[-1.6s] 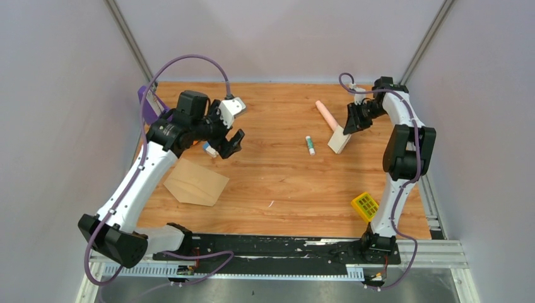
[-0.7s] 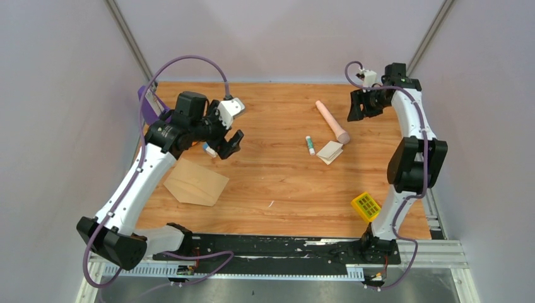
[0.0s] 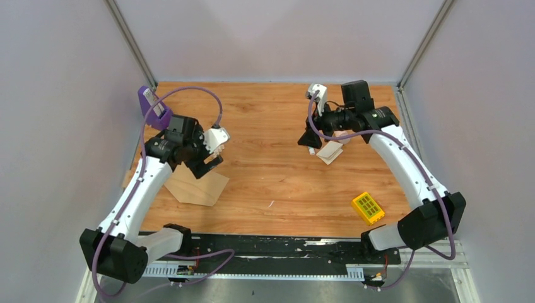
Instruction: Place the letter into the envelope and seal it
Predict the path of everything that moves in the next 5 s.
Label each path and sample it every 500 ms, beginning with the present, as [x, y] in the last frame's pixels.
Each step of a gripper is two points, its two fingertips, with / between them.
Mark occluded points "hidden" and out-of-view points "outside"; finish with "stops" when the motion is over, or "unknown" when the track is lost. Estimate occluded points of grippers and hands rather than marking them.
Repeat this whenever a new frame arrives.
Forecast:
brown paper envelope: [196, 182] [196, 182] [196, 182] [196, 182] [196, 182] [196, 182] [196, 182] [197, 177] hidden hidden [208, 171]
robot's left gripper: [194, 149]/[207, 169] [178, 170]/[188, 193] [184, 185]/[183, 210] [188, 186]/[184, 208] [187, 192]/[186, 198] [191, 183]/[189, 207] [192, 187]/[190, 210] [190, 193]/[189, 199] [191, 182]/[191, 182] [196, 168]/[196, 168] [203, 155]/[208, 179]
robot's right gripper: [298, 143]/[304, 130] [279, 164]/[283, 151] [280, 165]/[285, 152] [281, 162]/[286, 149] [281, 162]/[287, 149] [281, 161]/[287, 148] [281, 161]/[287, 148] [281, 161]/[288, 148] [281, 161]/[288, 148] [282, 160]/[288, 147] [285, 157]/[292, 145]

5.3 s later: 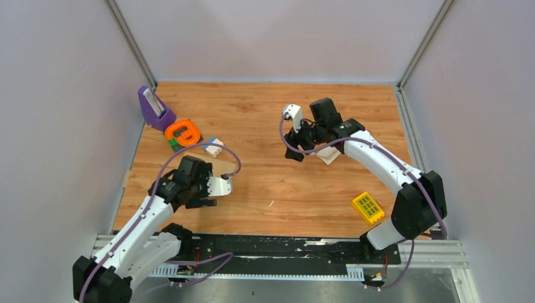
brown paper envelope: hidden [204, 172] [204, 172] [209, 172] hidden hidden hidden [264, 141] stops
robot's left gripper: [194, 173]/[197, 197] [190, 180]/[193, 203] [189, 182]/[189, 195] [192, 177]/[192, 177] [211, 153]/[211, 153] [219, 125]/[219, 125] [250, 132]/[250, 132] [269, 149]/[281, 159] [249, 113]/[266, 124] [209, 126]/[228, 134] [193, 144]/[212, 151]
robot's right gripper: [286, 156]/[293, 144] [286, 159]/[294, 148] [286, 158]/[294, 147] [285, 155]/[293, 143] [302, 137]/[312, 128] [319, 125]/[331, 118] [318, 127]/[331, 121] [319, 129]/[331, 123] [311, 133]/[322, 127] [291, 143]/[300, 145] [280, 152]/[290, 156]

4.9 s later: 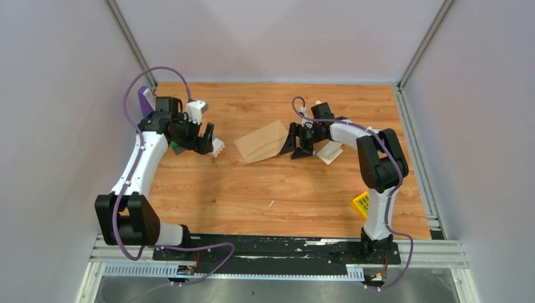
brown paper envelope: [264, 141] [264, 141] [260, 141] [262, 150] [264, 159] [265, 164] stops
robot's right gripper: [281, 153]/[290, 157] [277, 147]/[285, 152] [281, 144]/[281, 144] [283, 136]/[283, 136] [284, 143]/[284, 143] [282, 140]/[293, 136] [330, 130]/[341, 135] [333, 146]/[343, 151] [333, 152]/[340, 158] [332, 148]/[337, 153] [332, 146]/[334, 148]

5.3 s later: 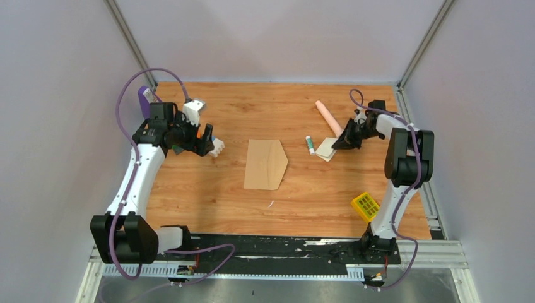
folded cream letter: [327, 149] [329, 127] [325, 112] [315, 121] [303, 131] [302, 131] [300, 131] [299, 131] [297, 131] [289, 137] [280, 149]
robot's left gripper: [194, 138]/[213, 147] [213, 107]/[227, 120] [275, 110]/[281, 121] [300, 128]/[302, 137] [304, 139]/[304, 140] [300, 140]/[300, 140] [299, 139]/[299, 139] [299, 139]/[299, 139] [288, 126]/[293, 140] [243, 124]/[255, 132] [241, 139]/[255, 144]
robot's right gripper: [333, 147]/[333, 147] [335, 127]/[335, 127] [333, 114]/[333, 114] [315, 128]/[315, 127] [312, 130]/[312, 130] [318, 132]/[321, 124] [310, 142]/[309, 134] [304, 139]/[304, 139] [304, 142]/[304, 142] [297, 144]/[298, 144] [283, 157]/[283, 157]

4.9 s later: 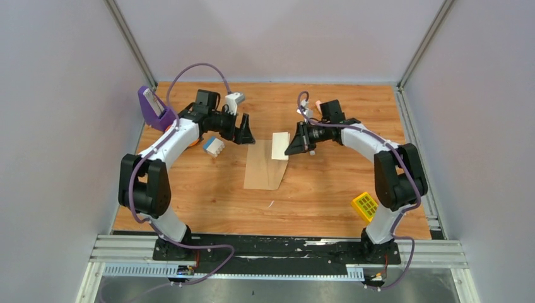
folded cream letter: [281, 146] [279, 157] [277, 161] [278, 163] [276, 162] [274, 161] [268, 161] [267, 162] [267, 162] [267, 162] [270, 159]
robot's left gripper: [241, 136]/[255, 142] [242, 148]/[255, 151] [243, 149]/[256, 152] [243, 152]/[256, 155] [244, 153]/[258, 155] [246, 153]/[259, 155] [248, 154]/[261, 156] [248, 155]/[261, 157] [248, 157]/[261, 159] [251, 159]/[263, 161] [252, 160]/[265, 162]
robot's right gripper: [285, 153]/[286, 153] [283, 163]/[283, 163] [281, 167]/[281, 167] [282, 169]/[282, 169] [280, 167]/[280, 167] [279, 166]/[279, 166] [272, 166]/[273, 167] [271, 170]/[271, 170] [272, 168]/[272, 168] [272, 166]/[272, 167] [274, 161]/[277, 163]

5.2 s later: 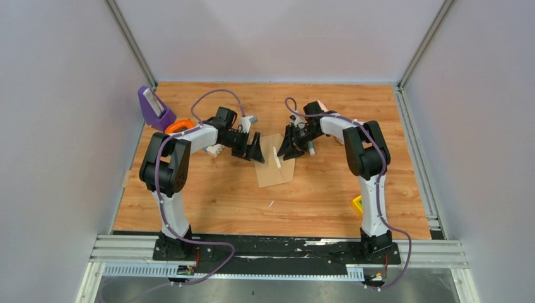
brown paper envelope: [274, 160] [273, 160] [273, 160] [273, 160] [273, 160] [271, 161] [262, 166] stops
folded cream letter: [272, 158] [272, 158] [272, 158] [272, 158] [272, 158] [270, 159] [261, 164] stops
robot's left gripper: [252, 159]/[264, 162] [249, 158]/[262, 161] [234, 135]/[247, 145] [230, 142]/[243, 153] stops
robot's right gripper: [278, 156]/[282, 159] [285, 137]/[290, 139] [311, 139]/[318, 139] [311, 146]/[319, 145] [294, 130]/[302, 129] [291, 144]/[299, 144] [278, 151]/[287, 150] [274, 149]/[284, 147] [269, 154]/[278, 153] stops

